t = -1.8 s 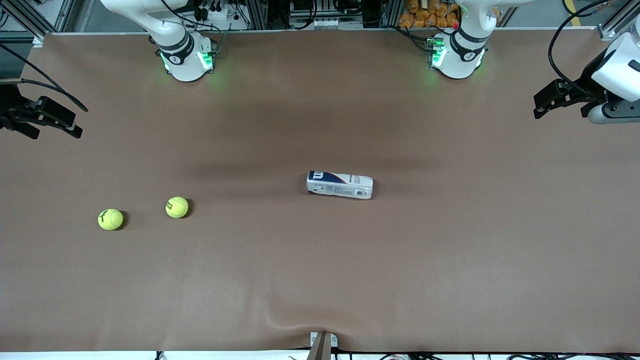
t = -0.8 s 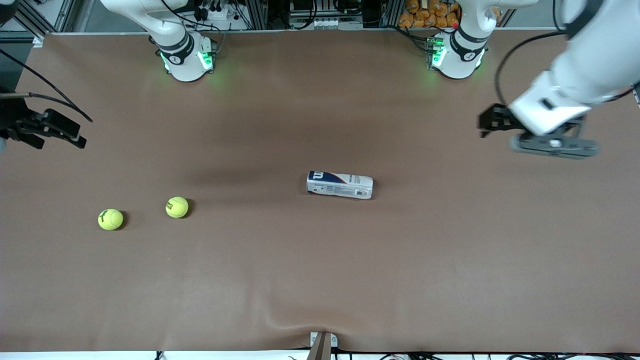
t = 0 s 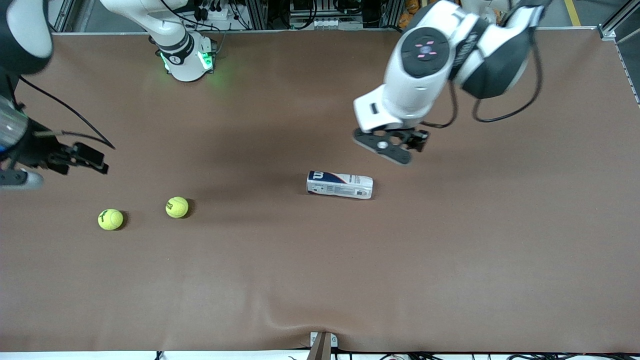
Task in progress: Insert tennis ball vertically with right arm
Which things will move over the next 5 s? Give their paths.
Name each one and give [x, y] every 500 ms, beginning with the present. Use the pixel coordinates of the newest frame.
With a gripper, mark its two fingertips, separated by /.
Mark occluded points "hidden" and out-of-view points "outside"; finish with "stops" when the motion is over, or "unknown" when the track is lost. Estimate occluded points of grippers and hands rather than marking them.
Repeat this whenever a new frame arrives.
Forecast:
robot's left gripper: [373, 131]/[404, 147] [352, 129]/[376, 152] [332, 131]/[349, 155] [321, 143]/[330, 168] [323, 152]/[324, 178] [323, 162]/[322, 188] [322, 166]/[322, 191] [321, 168]/[321, 192] [320, 169]/[319, 193] stops
robot's right gripper: [70, 172]/[106, 171] [95, 204]/[129, 204] [110, 223]/[142, 224] [120, 236]/[150, 237] [133, 238]/[161, 238] [153, 222]/[177, 223] [164, 211]/[187, 212] [168, 206]/[190, 208] [168, 206]/[190, 208] [171, 207]/[188, 209] [170, 210]/[186, 212]

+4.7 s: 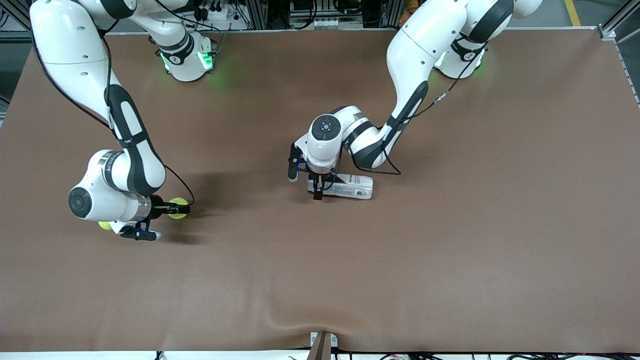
yellow tennis ball: [177, 208] [173, 212] [166, 216] [164, 218] [161, 219] [156, 221] [153, 224] [151, 225] [149, 228] stops
white and blue tennis ball can: [340, 185] [340, 185] [340, 185] [338, 186] [331, 183] [312, 176] [289, 175] [270, 159] [262, 148] stops
robot's left gripper: [318, 172]/[316, 195] [319, 172]/[316, 195] [319, 173]/[317, 195] [319, 176]/[317, 195] [309, 177]/[309, 196] [285, 174]/[291, 193] [261, 176]/[270, 194] [242, 161]/[255, 176] [236, 155]/[252, 167] [231, 151]/[250, 160] [237, 158]/[257, 164]
robot's right gripper: [171, 208]/[187, 209] [168, 213]/[184, 213] [160, 216]/[177, 217] [157, 218]/[174, 218] [156, 219]/[173, 220] [150, 222]/[167, 222] [147, 225]/[165, 225] [146, 226]/[164, 225] [143, 229]/[162, 228] stops

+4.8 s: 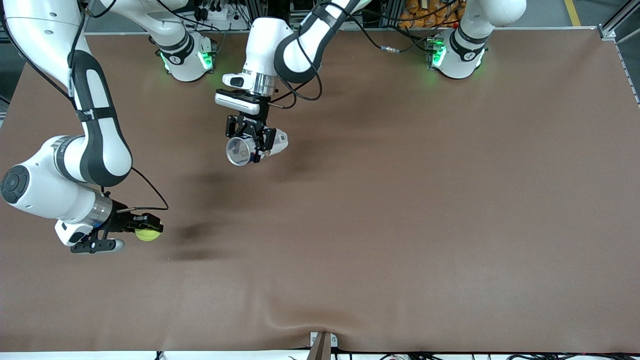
yellow tennis ball: [147, 229] [146, 231] [157, 227] [198, 194] [222, 173] [240, 157] [249, 153] [265, 163] [273, 171] stops
white and blue tennis ball can: [257, 146] [260, 152] [263, 158] [265, 161] stops
robot's left gripper: [234, 155]/[254, 163] [239, 160]/[259, 166] [244, 165]/[265, 169] [246, 167]/[268, 170] stops
robot's right gripper: [142, 231]/[161, 229] [141, 233]/[160, 231] [150, 230]/[170, 228] [191, 194]/[210, 195] [214, 167]/[234, 169] [235, 156]/[256, 157] [238, 153]/[259, 154] [235, 151]/[264, 153] [195, 168]/[225, 172] [114, 195]/[144, 195] [80, 220]/[108, 215]

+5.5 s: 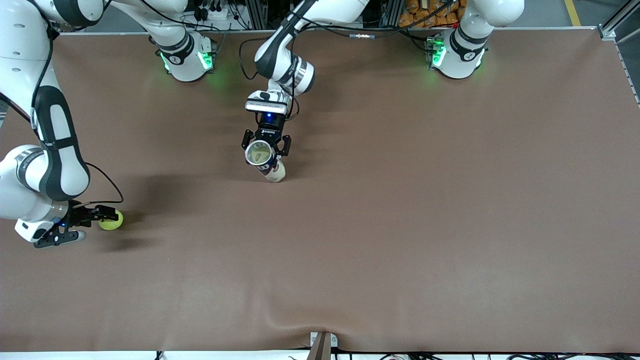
yellow tennis ball: [110, 219] [110, 219] [111, 220] [117, 219] [134, 206] [164, 189] [210, 168] [248, 154] [256, 152] [260, 156] [268, 162]
robot's right gripper: [90, 224]/[115, 218] [91, 222]/[116, 216] [100, 222]/[116, 218] [107, 222]/[123, 218] [124, 208]/[140, 205] [154, 189]/[170, 188] [199, 169]/[217, 169] [236, 152]/[256, 154] [244, 148]/[263, 150] [238, 149]/[267, 152] [223, 156]/[252, 161]

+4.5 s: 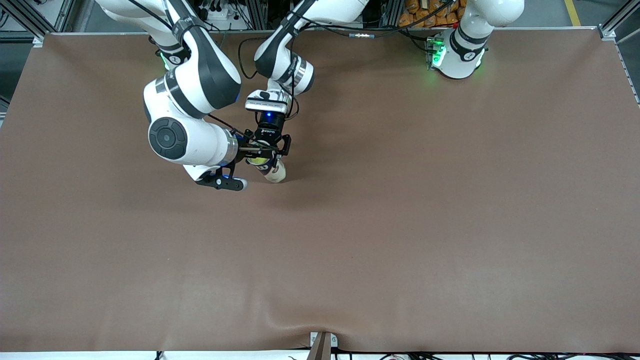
robot's left gripper: [248, 164]/[273, 167] [248, 163]/[273, 166] [251, 161]/[278, 165] [256, 157]/[282, 161] [262, 155]/[287, 159] [264, 138]/[289, 140] [262, 112]/[288, 110] [254, 77]/[282, 73] [265, 54]/[298, 47] [311, 61]/[344, 46] [380, 79]/[415, 59]
robot's right gripper: [238, 149]/[267, 152] [226, 155]/[256, 159] [148, 183]/[180, 184] [79, 172]/[113, 172] [50, 142]/[88, 142] [22, 140]/[62, 142] stops

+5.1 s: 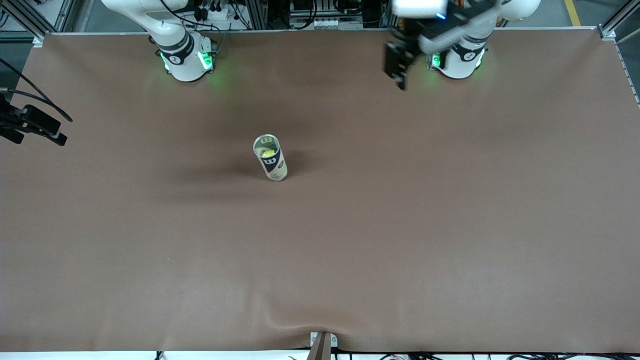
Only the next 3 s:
robot's left gripper: [402, 88]/[438, 69] [481, 121]/[520, 105] [546, 138]/[585, 127] [570, 128]/[612, 121] [547, 113]/[588, 110] [553, 112]/[595, 108] [552, 114]/[594, 110]

